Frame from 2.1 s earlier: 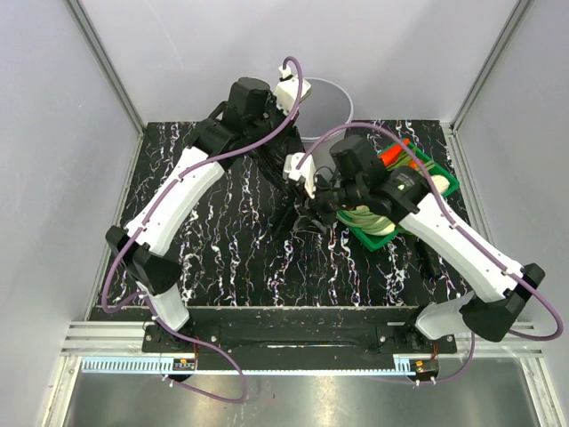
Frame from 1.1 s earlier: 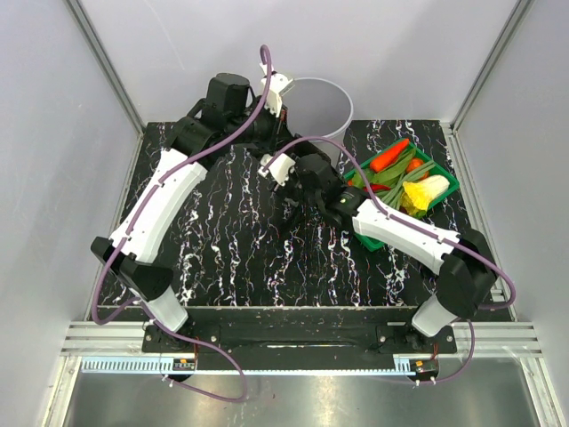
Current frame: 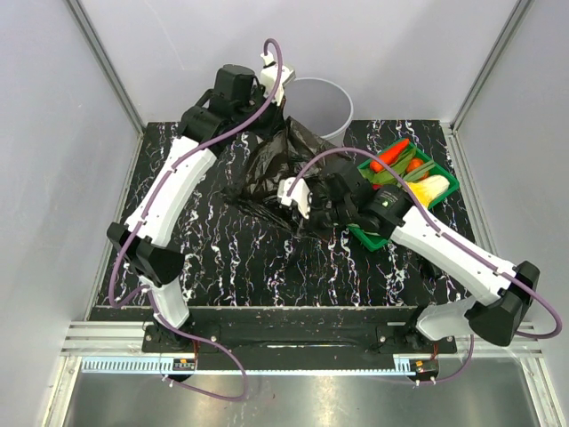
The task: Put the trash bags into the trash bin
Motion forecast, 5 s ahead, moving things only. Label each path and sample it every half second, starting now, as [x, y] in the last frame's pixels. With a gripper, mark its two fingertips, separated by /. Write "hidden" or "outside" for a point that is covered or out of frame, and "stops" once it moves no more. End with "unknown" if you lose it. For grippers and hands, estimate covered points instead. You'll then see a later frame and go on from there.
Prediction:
black trash bag: [281, 180] [289, 176] [281, 188] [281, 187] [274, 190] [263, 186] [256, 173] [231, 168] [204, 162] [193, 172] [187, 177]
gray trash bin: [309, 126] [309, 126] [309, 126] [309, 126] [309, 126] [309, 126] [309, 126] [309, 126] [309, 126] [309, 126] [309, 139]
robot's left gripper: [284, 125]/[284, 125] [269, 118]/[269, 118] [269, 136]/[269, 136] [274, 133]/[274, 133] [276, 133]/[276, 133] [251, 128]/[251, 128] [222, 122]/[222, 122] [206, 112]/[206, 112] [185, 109]/[185, 109] [172, 108]/[172, 108] [169, 112]/[169, 112]
robot's right gripper: [298, 233]/[298, 233] [323, 250]/[323, 250] [336, 223]/[336, 223] [325, 195]/[338, 176] [316, 177]/[331, 162] [312, 163]/[334, 142] [306, 147]/[324, 125] [310, 161]/[325, 136] [297, 145]/[308, 122] [295, 153]/[301, 139] [295, 149]/[295, 149]

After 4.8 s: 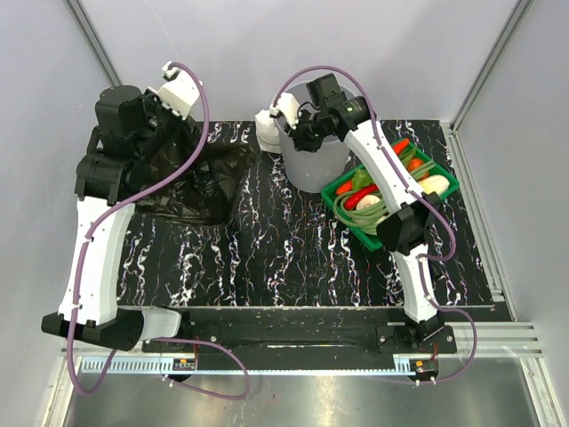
black trash bag: [190, 178] [179, 175] [174, 174] [171, 173] [175, 160] [180, 155] [189, 143] [218, 129] [255, 129] [264, 156] [273, 183]
gray trash bin: [317, 133] [294, 151] [290, 169] [291, 187] stops
robot's left gripper: [173, 112]/[173, 112] [158, 116]/[158, 116] [141, 117]/[141, 117] [137, 114]/[137, 114] [147, 99]/[147, 99] [159, 88]/[159, 88] [166, 85]/[166, 85] [171, 36]/[171, 36] [199, 68]/[199, 68] [224, 109]/[224, 109] [236, 125]/[236, 125]
robot's right gripper: [297, 147]/[297, 147] [282, 162]/[282, 162] [277, 196]/[277, 196] [276, 216]/[277, 212] [263, 205]/[271, 185] [242, 174]/[258, 153] [240, 161]/[240, 161] [293, 95]/[293, 95] [314, 117]/[314, 117] [320, 150]/[320, 150] [349, 176]/[349, 176]

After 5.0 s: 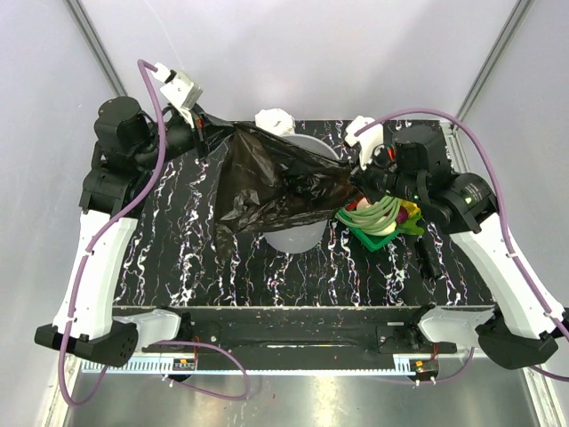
black trash bag: [274, 185] [272, 192] [277, 194] [279, 188] [281, 185] [280, 186] [280, 188] [279, 191] [279, 195] stops
robot's left gripper: [236, 125]/[236, 125] [239, 141]/[239, 141] [236, 151]/[236, 151] [224, 145]/[224, 145] [221, 154]/[221, 154] [219, 151]/[219, 151] [217, 162]/[217, 162] [213, 168]/[213, 168] [215, 182]/[215, 182] [213, 179]/[213, 179] [215, 187]/[215, 187]
robot's right gripper: [349, 178]/[349, 178] [348, 196]/[348, 196] [351, 189]/[351, 189] [347, 184]/[347, 183] [346, 172]/[351, 168] [352, 160]/[352, 160] [347, 171]/[347, 171] [349, 183]/[349, 183] [352, 193]/[352, 193] [351, 188]/[351, 188] [351, 181]/[353, 180]

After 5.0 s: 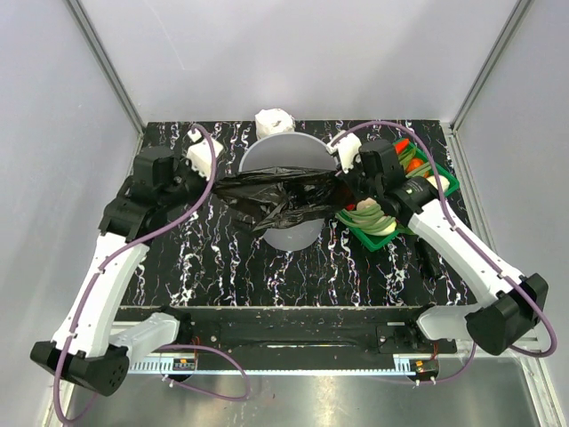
black trash bag: [283, 196] [280, 189] [284, 181] [287, 176] [289, 176] [290, 179] [289, 182] stops
robot's left gripper: [215, 184]/[215, 184] [217, 158]/[217, 158] [228, 154]/[228, 154] [230, 152]/[230, 152] [227, 152]/[237, 158] [217, 157]/[238, 170] [211, 154]/[238, 171] [207, 149]/[236, 167] [206, 137]/[234, 163] [265, 186]/[269, 223] [284, 206]/[281, 243]
robot's right gripper: [351, 181]/[352, 180] [344, 176]/[353, 168] [343, 163]/[352, 156] [344, 154]/[357, 146] [342, 158]/[355, 148] [344, 162]/[362, 149] [344, 164]/[367, 148] [342, 170]/[367, 152] [345, 168]/[372, 149] stops

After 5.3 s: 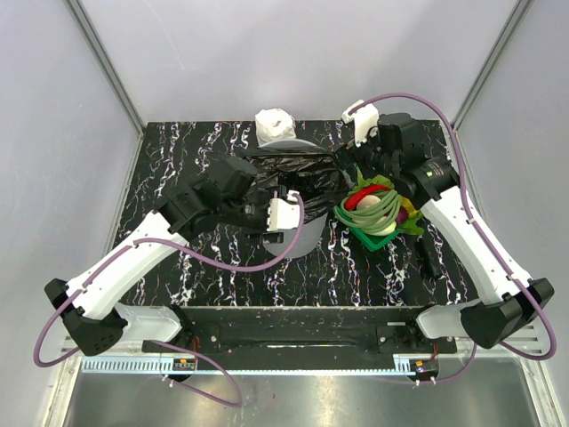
black trash bag: [291, 185] [291, 185] [297, 188] [303, 191] [309, 199] stops
gray trash bin: [289, 197] [289, 197] [293, 199] [297, 201] [302, 210] stops
robot's left gripper: [281, 211]/[280, 237] [281, 218]/[280, 229] [281, 219]/[281, 221] [276, 223]/[275, 225] [261, 226]/[260, 228] [260, 215]/[258, 217] [255, 218]/[252, 220] stops
robot's right gripper: [342, 167]/[369, 148] [342, 169]/[369, 149] [343, 168]/[370, 149] [342, 164]/[369, 145] [326, 160]/[351, 141] [322, 173]/[344, 156] [321, 176]/[336, 164] [330, 169]/[332, 167] [335, 167]/[335, 167] [338, 166]/[338, 166] [340, 161]/[340, 161]

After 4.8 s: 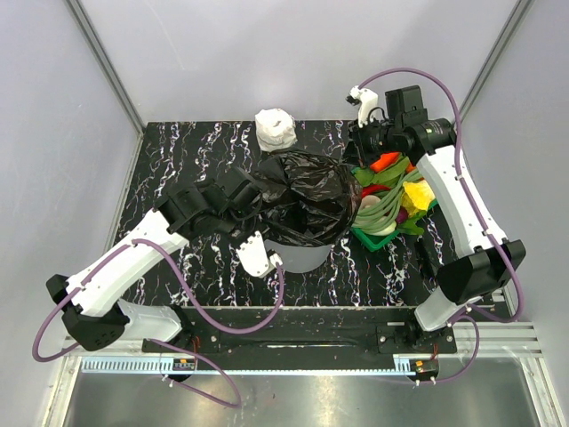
robot's left gripper: [253, 218]/[251, 220] [253, 218]/[251, 219] [259, 208]/[250, 219] [258, 205]/[251, 216] [259, 213]/[252, 223] [256, 221]/[256, 221] [251, 230]/[251, 230] [251, 248]/[251, 248] [259, 246]/[259, 247] [260, 239]/[258, 246] [261, 236]/[258, 242]
robot's right gripper: [341, 161]/[341, 161] [339, 163]/[339, 163] [340, 164]/[340, 164] [339, 167]/[339, 167] [339, 168]/[339, 168] [339, 169]/[339, 169] [339, 176]/[339, 176] [340, 181]/[340, 181] [349, 183]/[349, 183] [339, 148]/[358, 132] [317, 177]/[332, 157]

